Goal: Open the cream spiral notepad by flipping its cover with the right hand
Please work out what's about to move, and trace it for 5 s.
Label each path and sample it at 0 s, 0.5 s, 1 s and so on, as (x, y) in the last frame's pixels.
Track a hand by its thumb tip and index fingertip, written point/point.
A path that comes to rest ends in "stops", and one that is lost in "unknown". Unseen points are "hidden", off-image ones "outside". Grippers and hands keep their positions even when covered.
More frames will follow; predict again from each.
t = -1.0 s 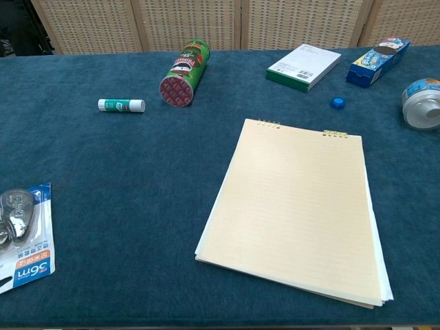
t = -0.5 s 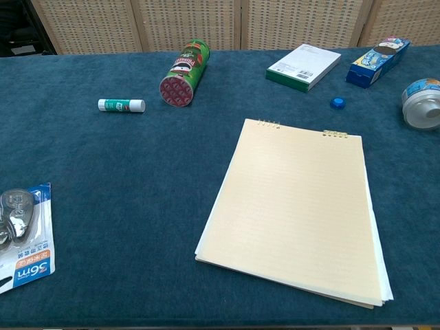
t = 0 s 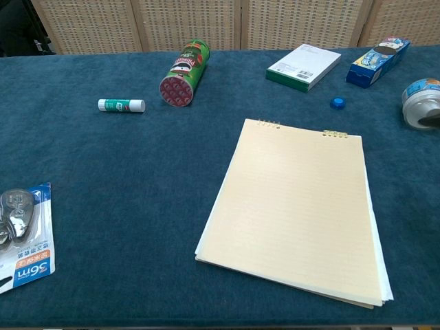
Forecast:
cream spiral notepad: (300, 209) (300, 209) (300, 209) (300, 209) (299, 208) (292, 202) (282, 190) (277, 185) (277, 187) (279, 198) (286, 220)
right robot hand: (439, 213)/(439, 186) (431, 258)/(409, 235) (429, 289)/(400, 261) (416, 302)/(385, 273) (391, 294)/(360, 268) (371, 281)/(342, 256) (350, 253)/(325, 232) (329, 232)/(303, 209) (316, 216)/(294, 202) (315, 216)/(300, 214) (336, 247)/(317, 245)

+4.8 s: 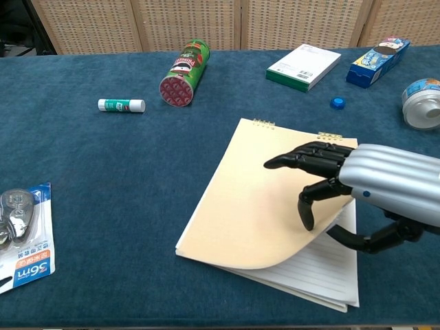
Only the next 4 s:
cream spiral notepad: (283, 210) (291, 236) (296, 252) (290, 229) (293, 191) (302, 164) (296, 184) (286, 204) (286, 204)
right robot hand: (327, 231)/(309, 229) (350, 271)/(329, 270) (359, 281)/(336, 279) (326, 173)/(308, 166) (337, 80)/(333, 86) (356, 33)/(353, 38) (351, 54)/(363, 30) (349, 79)/(365, 22) (376, 73)/(382, 0)

